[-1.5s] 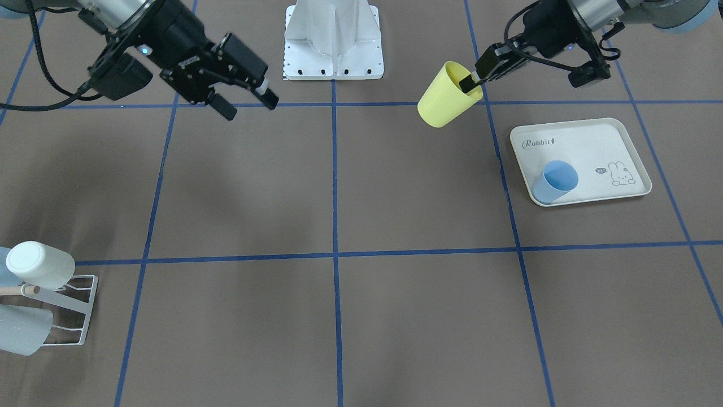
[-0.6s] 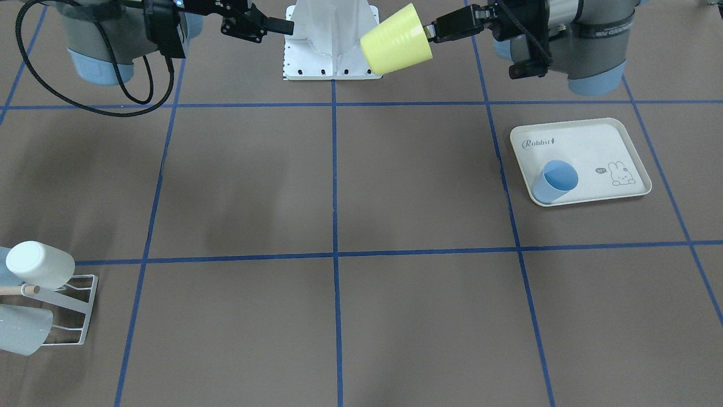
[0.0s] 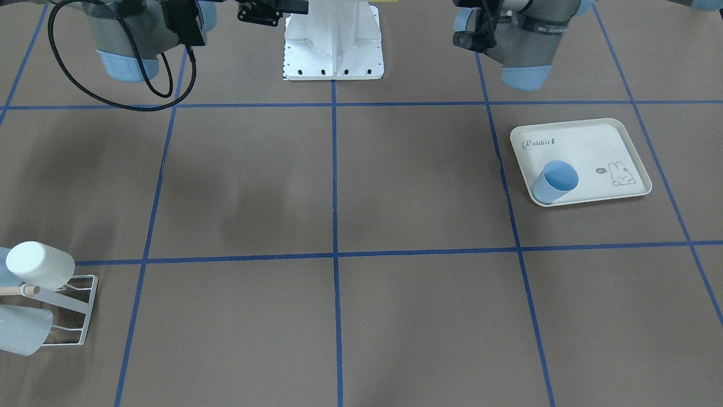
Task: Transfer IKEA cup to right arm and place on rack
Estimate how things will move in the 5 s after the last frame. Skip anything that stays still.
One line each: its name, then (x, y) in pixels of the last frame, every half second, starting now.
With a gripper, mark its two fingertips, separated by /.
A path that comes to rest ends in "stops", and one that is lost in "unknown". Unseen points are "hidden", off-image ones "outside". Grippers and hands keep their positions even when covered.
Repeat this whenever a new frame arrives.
yellow cup: (378, 0) hidden hidden hidden hidden hidden hidden hidden (313, 28) (162, 192) (47, 315)
robot's left gripper: outside outside outside outside outside outside outside outside (412, 19)/outside (437, 104)/(443, 80) (458, 141)/(455, 122)
robot's right gripper: outside/(307, 6) outside outside outside outside outside outside outside (299, 3)/(301, 43) (190, 184)/(168, 207) outside

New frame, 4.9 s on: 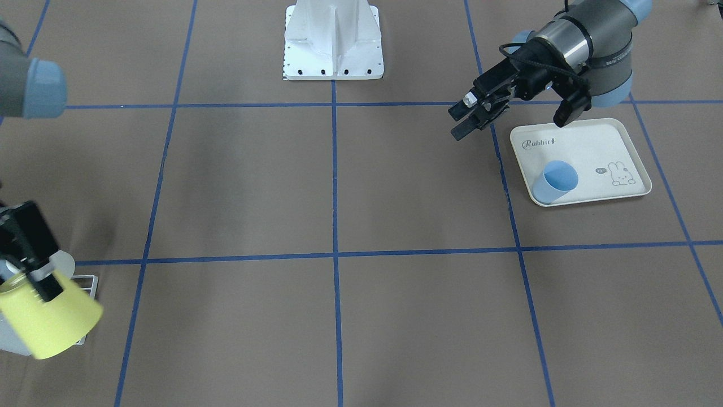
robot's left gripper: (453, 136)/(451, 116) (462, 147)/(459, 130) (463, 151)/(459, 135) (463, 153)/(459, 138) (463, 153)/(459, 137) (463, 152)/(459, 137) (462, 151)/(459, 136) (461, 149)/(458, 133) (462, 149)/(459, 133) (472, 153)/(469, 136) (552, 169)/(534, 155)
robot's right gripper: (55, 298)/(15, 308) outside outside outside outside outside outside outside outside outside outside

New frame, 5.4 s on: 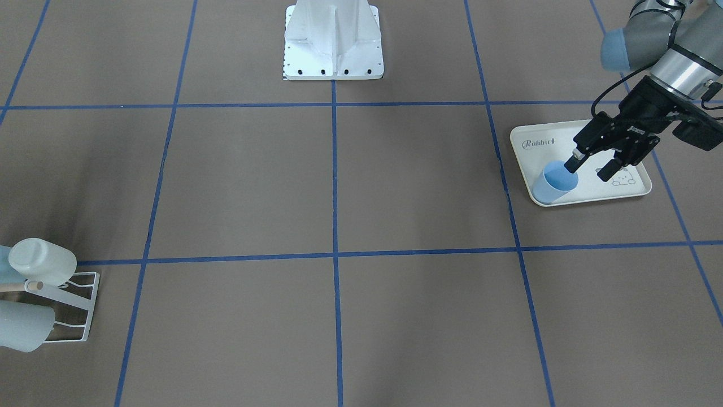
light blue cup: (555, 182) (555, 182) (555, 182) (553, 181) (547, 174) (502, 158) (450, 141) (409, 122) (390, 100) (379, 59) (370, 8)
robot's left gripper: (600, 178)/(570, 170) (613, 164)/(579, 163) (597, 167)/(565, 167) (582, 180)/(559, 181) (562, 177)/(560, 177) (561, 164)/(561, 164) (481, 151)/(480, 151) (415, 125)/(414, 125) (395, 107)/(395, 107) (394, 61)/(395, 60) outside
robot's right gripper: outside outside outside (10, 239)/outside (13, 239)/outside (34, 231)/outside (151, 191)/(104, 195) (255, 124)/(220, 138) (270, 64)/(249, 93) outside/(276, 49) outside/(307, 13)

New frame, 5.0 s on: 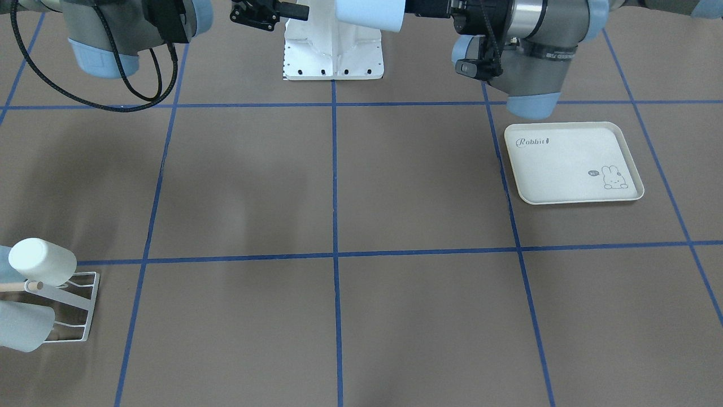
light blue cup: (371, 8) (361, 1) (358, 0) (356, 0) (354, 1) (351, 5) (348, 9) (346, 12) hidden hidden hidden
robot's left gripper: outside outside outside outside outside outside outside (413, 46)/(433, 35) (461, 123)/(466, 103) (535, 184)/(523, 167) (638, 222)/(608, 214)
robot's right gripper: outside/(307, 13) outside/(319, 10) outside/(328, 5) outside/(333, 5) outside/(336, 4) outside/(337, 3) outside (319, 25)/(313, 62) (242, 161)/(218, 184) (66, 262)/(26, 273) outside

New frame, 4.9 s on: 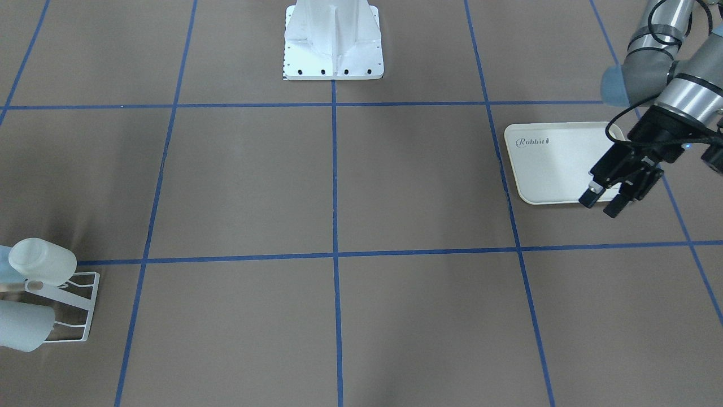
robot's left gripper: (608, 215)/(585, 205) (698, 224)/(654, 218) outside/(688, 206) outside/(684, 198) outside/(683, 197) outside/(682, 197) outside/(682, 196) outside/(683, 192) outside/(714, 169) outside outside

